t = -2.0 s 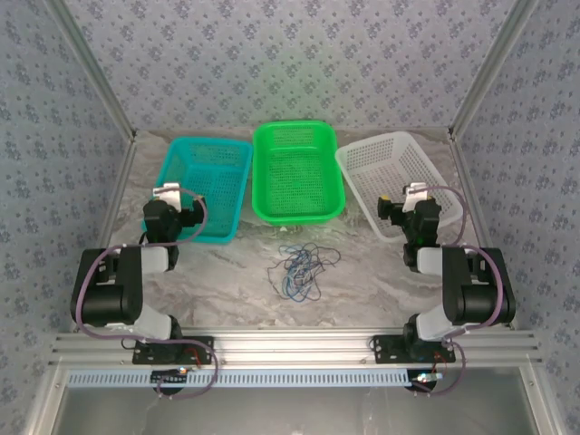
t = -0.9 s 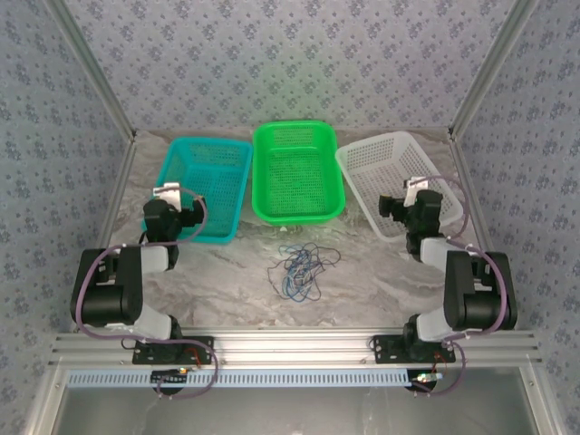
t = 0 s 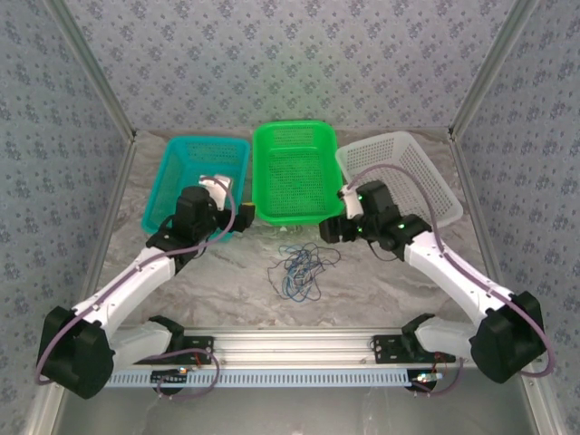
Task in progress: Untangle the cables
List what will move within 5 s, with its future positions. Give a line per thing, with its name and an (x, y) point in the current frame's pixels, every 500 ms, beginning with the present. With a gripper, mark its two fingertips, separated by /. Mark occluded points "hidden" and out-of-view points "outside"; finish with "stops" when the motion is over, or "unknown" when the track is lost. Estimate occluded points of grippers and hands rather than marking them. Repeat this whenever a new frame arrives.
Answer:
purple cable: (308, 270) (308, 270) (308, 270) (310, 262) (309, 251) (310, 241) (317, 231) (320, 231) (321, 224) (326, 226) (335, 225)
robot's left gripper: (218, 196)/(249, 204) (231, 200)/(260, 210) (232, 202)/(261, 212) (239, 205)/(267, 216) (274, 218)/(295, 232) (288, 203)/(308, 215) (297, 211)/(316, 222) (305, 230)/(320, 242) (313, 242)/(317, 245) (303, 244)/(303, 244) (286, 247)/(286, 247)
robot's right gripper: (323, 227)/(344, 221) (308, 264)/(324, 259) (306, 269)/(311, 268) (312, 249)/(313, 249) (317, 233)/(317, 233) (323, 218)/(324, 217) (328, 204)/(329, 204) (329, 204)/(330, 204) (329, 205)/(330, 205) (339, 211)/(340, 211) (355, 216)/(355, 216)

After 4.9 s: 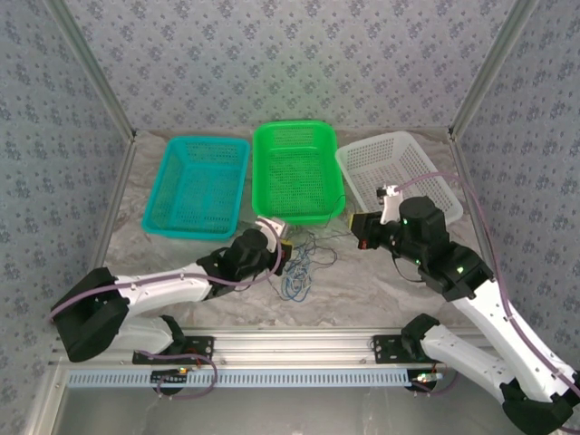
purple cable: (332, 227) (349, 213) (367, 198) (383, 178) (403, 169) (395, 190) (387, 205) stops
purple cable: (298, 250) (294, 249) (290, 247) (289, 247) (289, 247) (288, 247) (287, 247) (286, 247) (286, 247) (287, 247) (290, 239)
robot's left gripper: (291, 245)/(291, 245) (279, 249)/(279, 249) (276, 250)/(280, 252) (274, 250)/(281, 253) (273, 250)/(281, 253) (270, 248)/(281, 253) (257, 243)/(276, 249) (234, 234)/(262, 235) (223, 242)/(252, 242) (222, 242)/(252, 242) (233, 243)/(262, 246)
robot's right gripper: (351, 217)/(352, 217) (366, 204)/(367, 204) (369, 184)/(370, 184) (397, 142)/(398, 142) (420, 114)/(421, 114) (404, 155)/(405, 155) (380, 174)/(404, 174) (299, 229)/(317, 222) (282, 246)/(297, 239) (288, 241)/(289, 241) (291, 229)/(292, 228)

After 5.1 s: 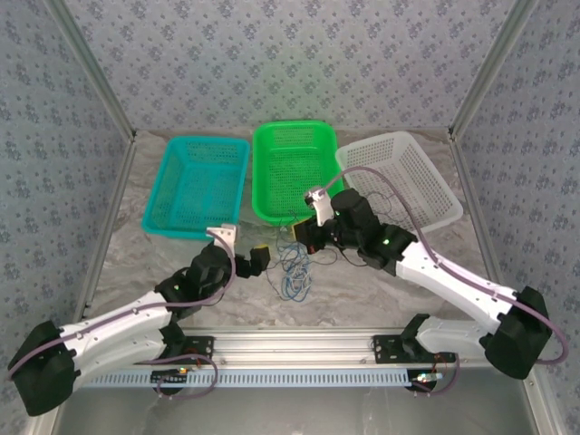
purple cable: (290, 237) (293, 232) (294, 228) (300, 213) (309, 181) (332, 159) (351, 152) (366, 186) (357, 220) (343, 248) (329, 262)
black cable: (302, 266) (302, 266) (302, 266) (302, 266) (302, 266) (302, 265) (303, 263) (311, 262) (309, 272) stops
robot's left gripper: (237, 241)/(265, 246) (251, 238)/(278, 246) (266, 228)/(294, 237) (274, 228)/(302, 237) (290, 223)/(314, 232) (310, 224)/(312, 225) (326, 204)/(326, 205) (326, 208)/(327, 209) (310, 228)/(310, 228) (318, 213)/(318, 213) (321, 212)/(321, 212)
robot's right gripper: (293, 229)/(293, 228) (296, 224)/(297, 224) (290, 219)/(291, 219) (301, 199)/(302, 198) (317, 174)/(317, 173) (352, 136)/(353, 135) (381, 131)/(382, 131) (380, 160)/(381, 159) (371, 199)/(380, 198) (364, 216)/(387, 215) (324, 251)/(344, 243)

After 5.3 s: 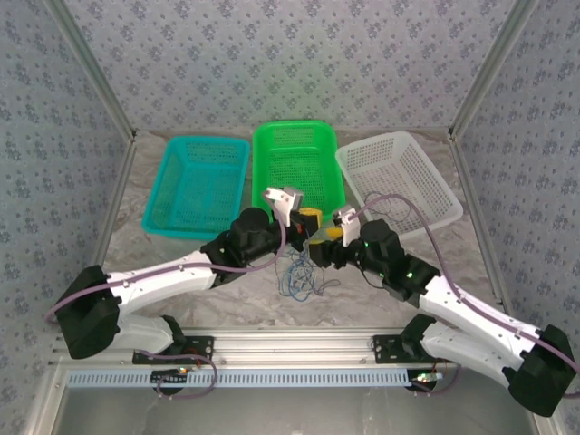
purple cable: (322, 267) (319, 265) (323, 256) (340, 236) (362, 202) (372, 184) (376, 184) (378, 197) (381, 201) stops
robot's left gripper: (320, 214)/(321, 214) (318, 212)/(318, 212) (310, 213)/(311, 214) (299, 213)/(315, 220) (290, 212)/(315, 223) (278, 218)/(305, 228) (256, 217)/(283, 226) (267, 224)/(272, 227) (278, 209)/(279, 210) (291, 209)/(292, 210) (296, 213)/(298, 215)
robot's right gripper: (309, 243)/(327, 232) (300, 239)/(312, 231) (316, 231)/(317, 230) (350, 226)/(350, 226) (389, 163)/(390, 163) (428, 109)/(430, 109) (448, 125)/(449, 125) (383, 203)/(384, 203) (368, 215)/(393, 216) (330, 221)/(350, 209) (298, 238)/(307, 219)

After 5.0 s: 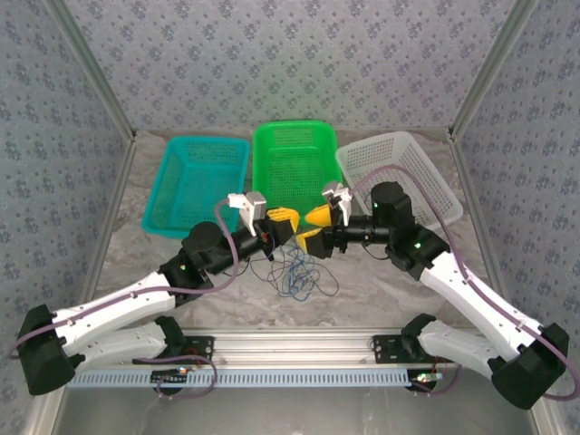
purple cable: (381, 201) (381, 201) (381, 201) (382, 198) (387, 185) (389, 179) (389, 186) (388, 194) stops
black cable: (305, 276) (305, 276) (305, 276) (305, 276) (305, 276) (305, 276) (305, 276) (305, 276) (305, 276) (308, 274) (319, 260)
robot's left gripper: (296, 213)/(298, 215) (297, 211)/(298, 213) (283, 199)/(300, 223) (254, 195)/(272, 224) (229, 201)/(252, 227) (224, 207)/(248, 230) (218, 212)/(243, 232) (225, 215)/(253, 228) (229, 217)/(256, 226) (236, 218)/(263, 228) (236, 218)/(263, 228)
robot's right gripper: (297, 238)/(306, 220) (287, 242)/(289, 234) (302, 223)/(303, 223) (370, 185)/(370, 185) (414, 124)/(415, 124) (412, 141)/(413, 141) (387, 180)/(408, 180) (357, 210)/(379, 206) (332, 269)/(351, 264) (325, 270)/(339, 265) (334, 261)/(334, 261)

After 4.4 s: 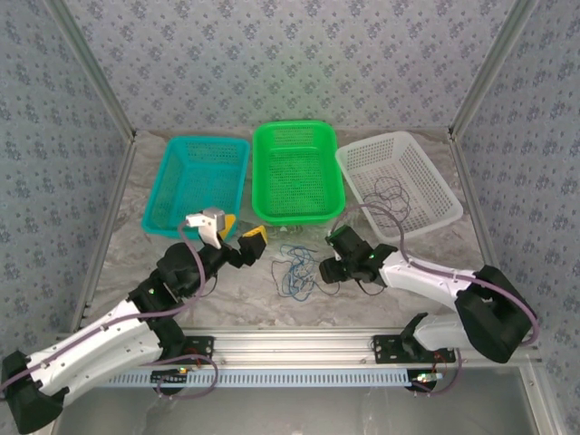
black cable: (305, 276) (317, 263) (328, 249) (323, 238) (319, 231) (317, 230) (317, 228) (322, 219) (327, 210) (328, 188) (325, 156)
robot's left gripper: (235, 218)/(263, 227) (236, 218)/(263, 228) (241, 221)/(269, 230) (255, 216)/(282, 226) (272, 205)/(297, 220) (285, 203)/(307, 224) (303, 203)/(310, 211) (296, 208)/(296, 208) (248, 192)/(248, 192) (221, 163)/(221, 163) (216, 185)/(241, 191)
robot's right gripper: (326, 270)/(342, 265) (332, 266)/(333, 266) (349, 243)/(350, 242) (347, 215)/(348, 214) (334, 215)/(334, 215) (331, 214)/(332, 213) (331, 214)/(332, 214) (355, 197)/(356, 197) (372, 200)/(372, 199) (360, 197)/(360, 197) (340, 137)/(341, 137)

